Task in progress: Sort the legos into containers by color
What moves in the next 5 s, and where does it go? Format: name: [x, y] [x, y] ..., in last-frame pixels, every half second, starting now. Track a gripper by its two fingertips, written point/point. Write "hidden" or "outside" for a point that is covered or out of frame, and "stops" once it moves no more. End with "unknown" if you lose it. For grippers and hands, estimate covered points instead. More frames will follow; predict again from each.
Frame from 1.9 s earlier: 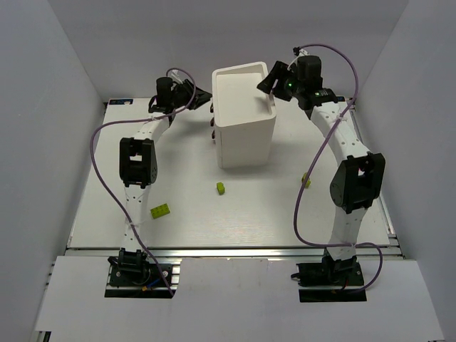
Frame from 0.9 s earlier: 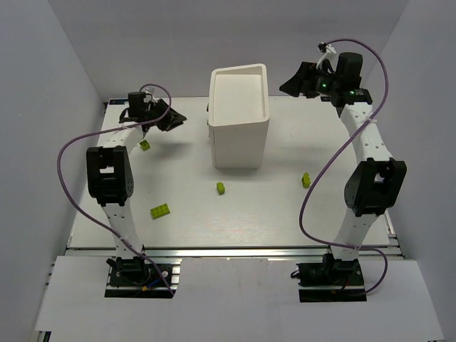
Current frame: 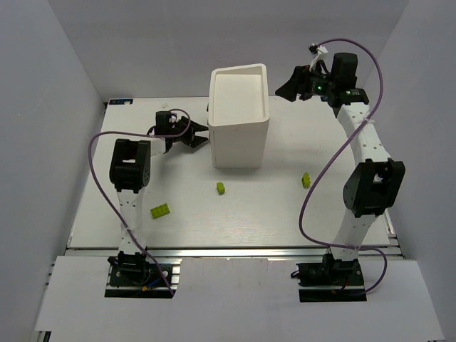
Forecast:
small lime green brick: hidden hidden hidden hidden hidden [145, 145] [145, 145] [145, 145] [145, 146] [152, 143] [181, 124]
robot's left gripper: [207, 138]/[209, 129] [210, 136]/[210, 128] [211, 133]/[211, 129] [210, 131]/[210, 131] [193, 130]/[193, 130] [182, 136]/[186, 125] [162, 116]/[162, 116] [134, 141]/[149, 132] [139, 154]/[152, 146] [141, 149]/[147, 145] [183, 122]/[188, 119]
robot's right gripper: [276, 92]/[288, 88] [276, 91]/[288, 88] [276, 91]/[288, 88] [276, 91]/[288, 88] [277, 92]/[288, 88] [276, 94]/[290, 89] [286, 115]/[290, 111] [285, 136]/[295, 127] [286, 140]/[295, 129] [286, 140]/[296, 130] [286, 141]/[288, 139]

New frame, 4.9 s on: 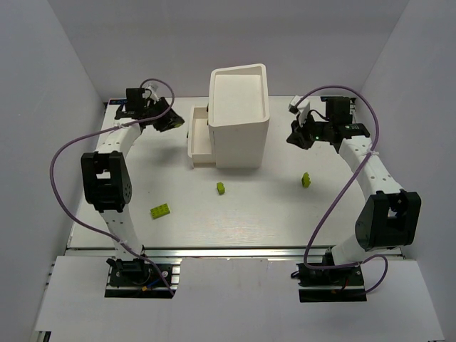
small lime green brick: [178, 122] [206, 145] [209, 145] [210, 145] [210, 145] [210, 145] hidden hidden hidden hidden hidden
lime green brick: [306, 180] [306, 180] [306, 180] [305, 181] [300, 181] [271, 171] hidden hidden hidden hidden hidden
robot's left gripper: [178, 125]/[183, 122] [199, 135]/[207, 130] [187, 117]/[189, 116] [165, 164]/[178, 157] [158, 179]/[171, 170] [153, 183]/[168, 174] [151, 182]/[165, 173] [142, 185]/[157, 174] [136, 186]/[152, 174] [137, 189]/[147, 181] [145, 192]/[150, 187]
robot's right gripper: [287, 140]/[288, 139] [284, 151]/[294, 137] [294, 171]/[303, 161] [299, 180]/[312, 172] [298, 181]/[302, 179] [274, 174]/[273, 168] [193, 158]/[191, 152] [186, 147]/[185, 141] [195, 146]/[193, 139] [191, 144]/[190, 132] [215, 180]/[202, 161]

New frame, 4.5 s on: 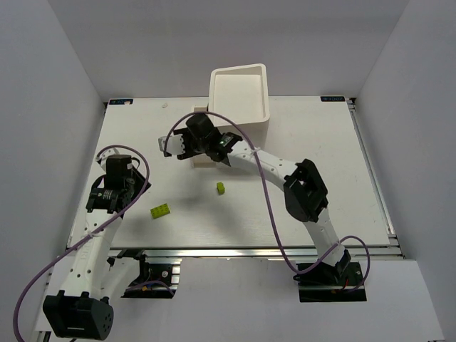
long lime green brick: [160, 211] [160, 211] [160, 211] [160, 211] [160, 211] [160, 211] [160, 211] [160, 211] [160, 211] [160, 211] [164, 196]
robot's left gripper: [139, 188]/[146, 182] [145, 193]/[151, 188] [147, 196]/[153, 190] [147, 197]/[153, 191] [148, 197]/[154, 190] [148, 197]/[155, 190] [148, 195]/[155, 189] [148, 196]/[158, 185] [157, 211]/[165, 196] [161, 218]/[164, 198] [163, 203]/[164, 195]
robot's right gripper: [190, 144]/[188, 132] [217, 182]/[203, 164] [227, 196]/[214, 179] [221, 192]/[214, 181] [199, 170]/[196, 163] [193, 149]/[192, 141] [201, 152]/[199, 145] [197, 152]/[194, 135] [188, 149]/[189, 124] [209, 155]/[212, 133] [221, 148]/[226, 124]

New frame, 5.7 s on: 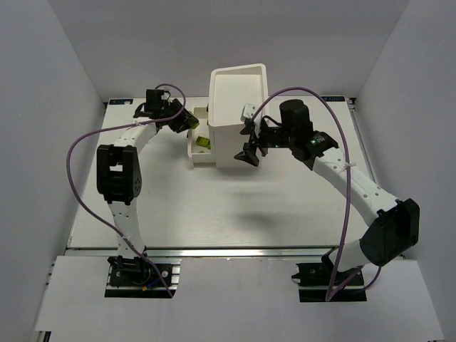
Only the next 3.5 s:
long lime green brick: [191, 120] [201, 140] [205, 149] [205, 149] hidden hidden hidden hidden
robot's left gripper: [193, 126]/[197, 121] [200, 123]/[200, 123] [179, 119]/[179, 119] [181, 138]/[181, 138] [208, 131]/[208, 131] [207, 133]/[207, 133] [164, 131]/[178, 117] unknown
robot's right gripper: [234, 156]/[240, 133] [245, 144]/[255, 126] [275, 121]/[275, 121] [268, 121]/[268, 121] [262, 119]/[262, 119] [263, 119]/[268, 118] [285, 111]/[303, 107] unknown

